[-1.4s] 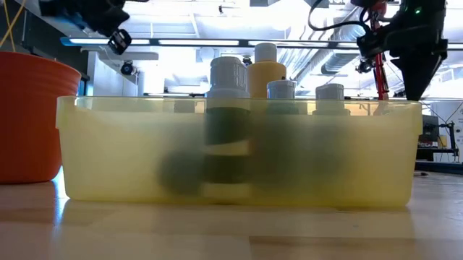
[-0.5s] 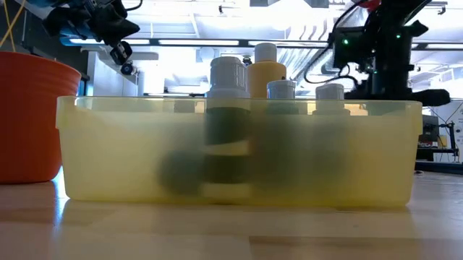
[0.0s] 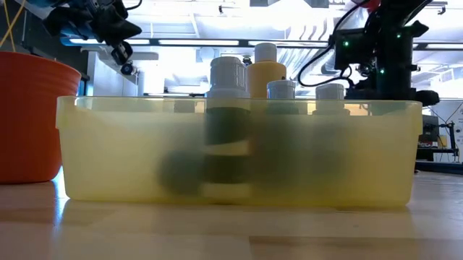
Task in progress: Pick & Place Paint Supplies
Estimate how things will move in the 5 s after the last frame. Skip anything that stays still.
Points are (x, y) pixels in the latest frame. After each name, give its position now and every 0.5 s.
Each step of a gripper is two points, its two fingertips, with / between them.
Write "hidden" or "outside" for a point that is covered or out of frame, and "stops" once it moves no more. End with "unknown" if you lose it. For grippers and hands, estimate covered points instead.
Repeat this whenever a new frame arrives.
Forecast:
black paintbrush: hidden hidden hidden hidden hidden hidden hidden (300, 53) (263, 27) (234, 5) (236, 4)
robot's left gripper: (139, 28)/(139, 28) (141, 34)/(141, 34) (141, 35)/(141, 35) (142, 38)/(142, 38) (142, 38)/(142, 38) (142, 37)/(142, 37) (149, 31)/(149, 31) (156, 41)/(156, 26) (178, 35)/(177, 15) (195, 26)/(195, 6) (220, 13)/outside
robot's right gripper: (389, 143)/(391, 143) (371, 163)/(378, 159) (374, 172)/(380, 170) (377, 172)/(380, 172) (380, 170)/(381, 170) (373, 142)/(373, 142) (340, 97)/(340, 97) (311, 62)/(312, 62) (269, 34)/(269, 34) (257, 21)/(257, 21) (249, 15)/(249, 14)

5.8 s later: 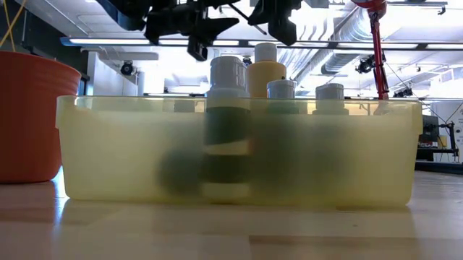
robot's left gripper: (237, 16)/outside (238, 12)/outside (239, 6)/(240, 0) (239, 6)/(239, 3) outside outside outside outside outside outside outside
robot's right gripper: (252, 20)/(252, 20) (253, 21)/(253, 21) (253, 21)/(253, 21) (254, 24)/(254, 24) (257, 11)/(258, 4) outside outside outside outside outside outside

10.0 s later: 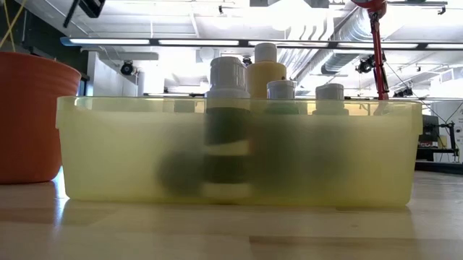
black paintbrush: (77, 1) (68, 28) (63, 57) (59, 87) (58, 92) stops
robot's left gripper: outside outside (110, 38)/(109, 37) (111, 41)/(109, 38) (111, 40)/(107, 34) outside outside (157, 5)/(157, 0) (164, 29)/(165, 25) (163, 37)/(164, 33) (163, 39)/(164, 35)

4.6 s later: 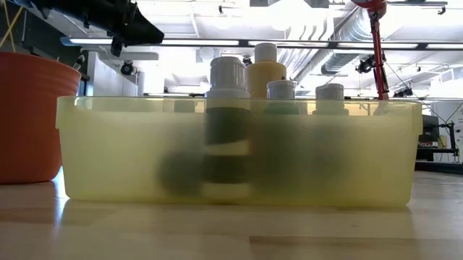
robot's left gripper: (163, 38)/(164, 34) (163, 41)/(164, 37) (157, 61)/(160, 59) (144, 75)/(145, 75) (134, 113)/(134, 113) (124, 127)/(124, 127) (117, 135)/(118, 135) (120, 144)/(120, 144) (124, 150)/(124, 150) (125, 153)/(125, 153) (124, 158)/(124, 158)
robot's right gripper: outside outside outside outside/(278, 3) (274, 1)/(280, 7) (274, 1)/(280, 7) outside/(278, 5) outside/(278, 5) (274, 1)/(279, 6) stops

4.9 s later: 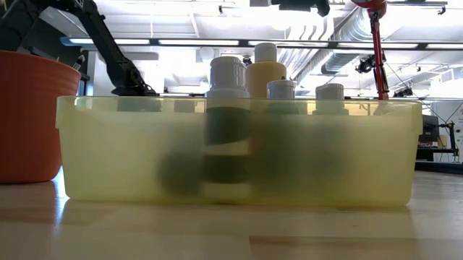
robot's left gripper: (123, 159)/(123, 159) (125, 155)/(125, 155) (123, 162)/(123, 162) (132, 142)/(132, 142) (118, 138)/(118, 138) (125, 150)/(125, 150) (147, 148)/(147, 148) (155, 143)/(155, 143) (164, 137)/(164, 137) (161, 136)/(161, 136) (150, 133)/(150, 133)
robot's right gripper: (274, 2)/(280, 7) (277, 7)/(282, 12) (275, 5)/(280, 10) (275, 5)/(280, 10) (275, 5)/(280, 10) (275, 5)/(280, 10) (275, 5)/(280, 10) (276, 8)/(282, 13) (277, 9)/(282, 14) (277, 9)/(283, 14) (281, 13)/(287, 17)

